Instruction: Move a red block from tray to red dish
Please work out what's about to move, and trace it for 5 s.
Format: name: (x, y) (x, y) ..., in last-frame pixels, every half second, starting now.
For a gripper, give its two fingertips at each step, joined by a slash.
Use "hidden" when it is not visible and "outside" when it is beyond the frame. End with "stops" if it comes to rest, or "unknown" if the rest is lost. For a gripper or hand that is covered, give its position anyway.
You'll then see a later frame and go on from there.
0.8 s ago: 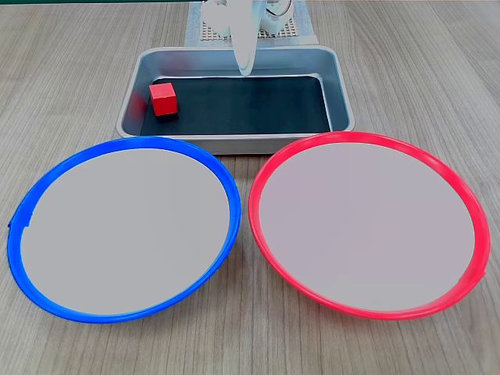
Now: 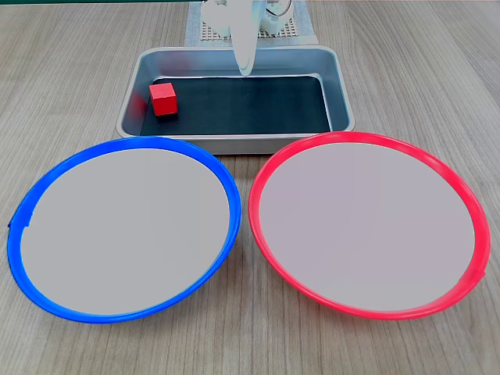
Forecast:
red block: (163, 99) (163, 99) (163, 99) (163, 99) (164, 99) (185, 77) (336, 189) (369, 248) stops
white robot gripper: (245, 73)/(245, 76) (219, 69)/(215, 68) (192, 64)/(184, 61) (171, 66)/(160, 59) (172, 96)/(159, 83) (193, 87)/(178, 71) (352, 203)/(326, 178) (353, 167)/(320, 160) (293, 116)/(279, 115) (244, 75)/(245, 78) (242, 73)/(243, 77)

